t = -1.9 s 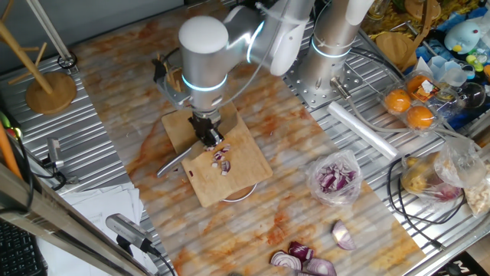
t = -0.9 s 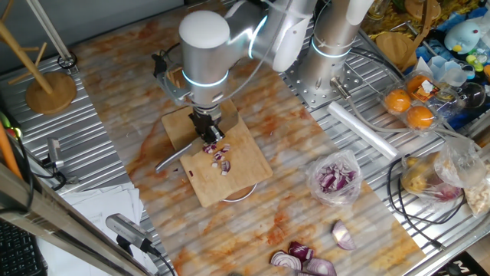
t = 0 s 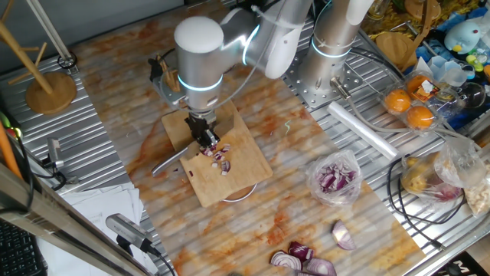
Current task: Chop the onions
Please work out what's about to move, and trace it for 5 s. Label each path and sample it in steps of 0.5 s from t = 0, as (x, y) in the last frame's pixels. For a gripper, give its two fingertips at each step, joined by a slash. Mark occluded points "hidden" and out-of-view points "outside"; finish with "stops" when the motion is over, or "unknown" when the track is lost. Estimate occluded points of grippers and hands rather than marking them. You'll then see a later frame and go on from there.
steel kitchen knife: (198, 144) (198, 145) (199, 141) (198, 135) (197, 138) (197, 140) (196, 137) (196, 133) (198, 131) (197, 134) (196, 137)
gripper: (203, 148)/(203, 148) (203, 148)/(203, 148) (204, 144)/(203, 143) (202, 143)/(202, 143) (203, 142)/(203, 142) (203, 147)/(202, 146) (204, 136)/(204, 135) (201, 137)/(201, 137) (202, 135)/(202, 135) (202, 140)/(202, 139) (200, 143)/(200, 143)

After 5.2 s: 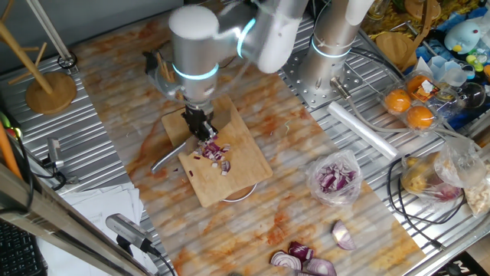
steel kitchen knife: (196, 139) (197, 138) (199, 144) (200, 144) (203, 139) (204, 143) (205, 145) (205, 145) (207, 148) (208, 149) (207, 145)
gripper: (202, 141)/(201, 141) (202, 142)/(202, 142) (204, 150)/(204, 150) (205, 149)/(205, 149) (209, 142)/(209, 142) (208, 150)/(208, 150) (208, 151)/(208, 151) (211, 145)/(211, 145) (212, 153)/(212, 153) (212, 154)/(212, 154) (211, 149)/(211, 149)

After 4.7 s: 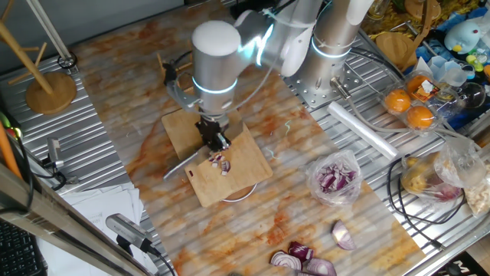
steel kitchen knife: (208, 148) (206, 143) (209, 150) (211, 156) (214, 160) (214, 163) (214, 159) stops
gripper: (212, 151)/(212, 151) (212, 144)/(212, 144) (213, 154)/(213, 154) (217, 162)/(217, 162) (219, 165)/(219, 165) (220, 168)/(220, 168) (218, 163)/(218, 163) (219, 151)/(219, 151) (221, 161)/(221, 161) stops

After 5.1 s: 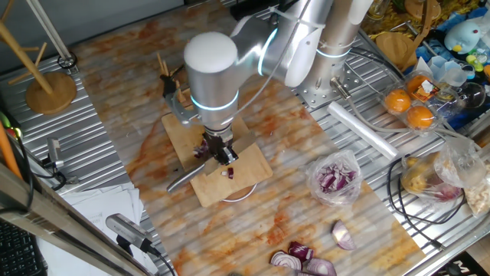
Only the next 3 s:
steel kitchen knife: (216, 159) (219, 163) (221, 167) (223, 169) (220, 164) stops
gripper: (222, 163)/(222, 162) (226, 166)/(226, 166) (229, 170)/(229, 170) (230, 172)/(229, 172) (228, 164)/(227, 164) (226, 166)/(225, 166) (225, 168)/(224, 168)

